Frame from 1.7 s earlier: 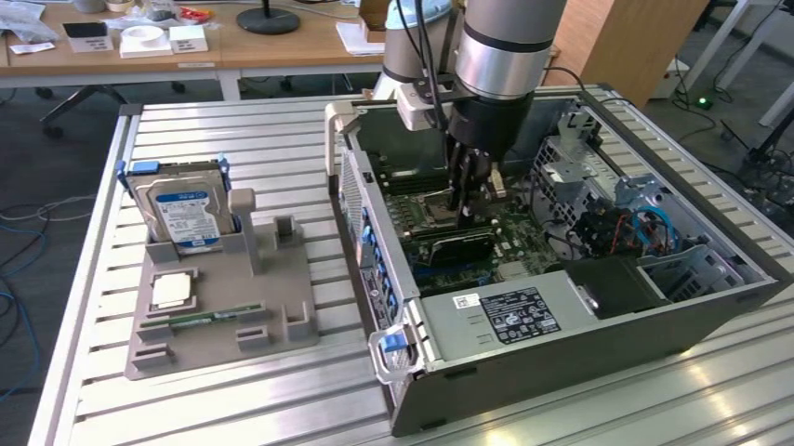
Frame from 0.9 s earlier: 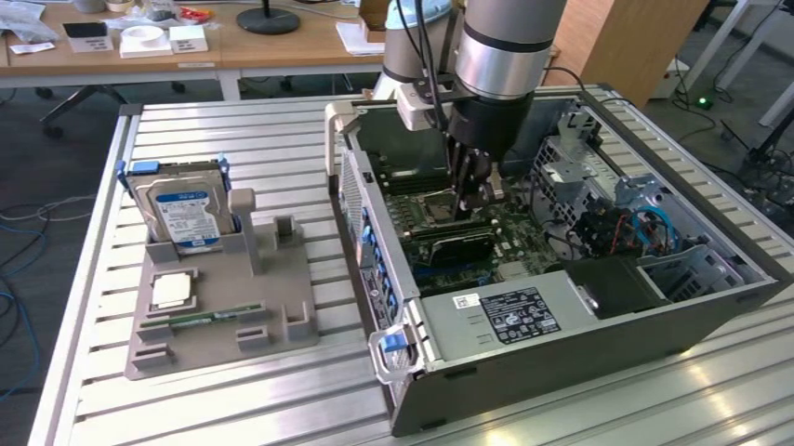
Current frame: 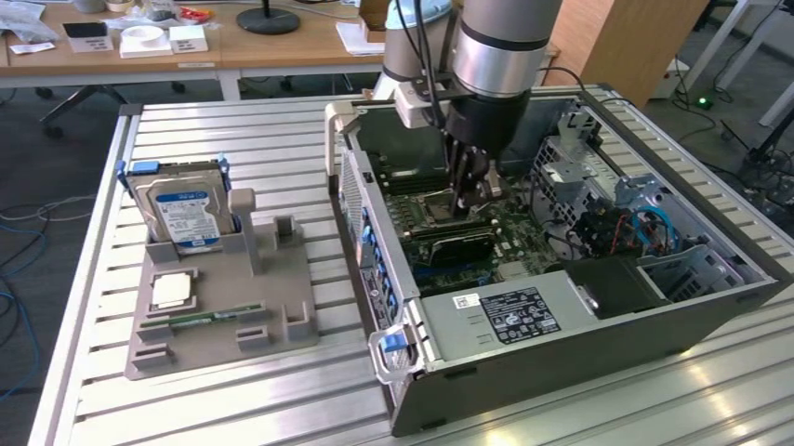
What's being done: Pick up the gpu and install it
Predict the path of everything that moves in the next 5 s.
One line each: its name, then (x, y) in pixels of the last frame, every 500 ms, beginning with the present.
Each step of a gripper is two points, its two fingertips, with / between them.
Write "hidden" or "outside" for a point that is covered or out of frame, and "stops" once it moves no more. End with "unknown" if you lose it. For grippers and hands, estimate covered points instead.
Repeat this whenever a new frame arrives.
gripper: (456, 215)/(456, 215) (453, 213)/(454, 213) (452, 217)/(452, 217) (452, 218)/(452, 218) (450, 221)/(450, 222) (448, 226)/(449, 226) (448, 227)/(448, 228) stops

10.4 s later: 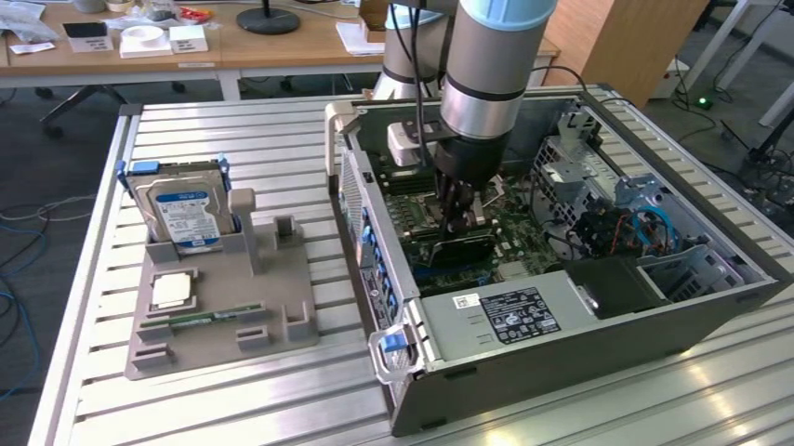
gripper: (447, 237)/(447, 237) (446, 237)/(446, 237) (446, 237)/(446, 238) (446, 237)/(446, 238) (445, 238)/(446, 238) (445, 238)/(446, 238) (446, 236)/(446, 237) (447, 233)/(447, 233) (449, 227)/(449, 227) (451, 220)/(451, 220) (453, 211)/(454, 211)

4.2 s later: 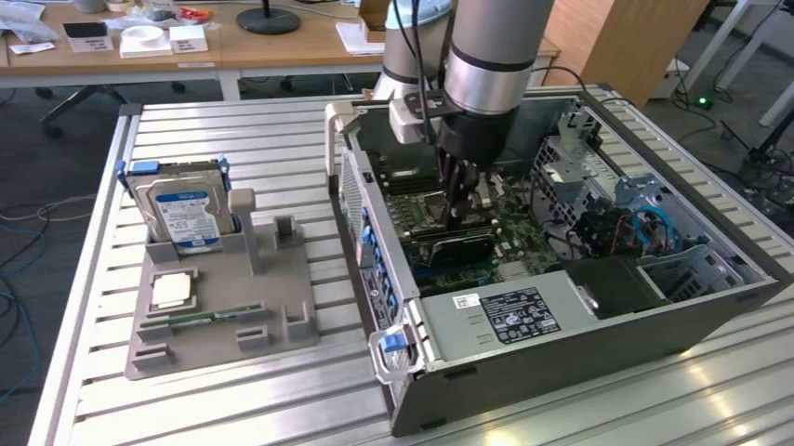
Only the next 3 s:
gripper: (450, 224)/(450, 224) (452, 216)/(452, 217) (455, 207)/(455, 207) (457, 199)/(457, 199) stops

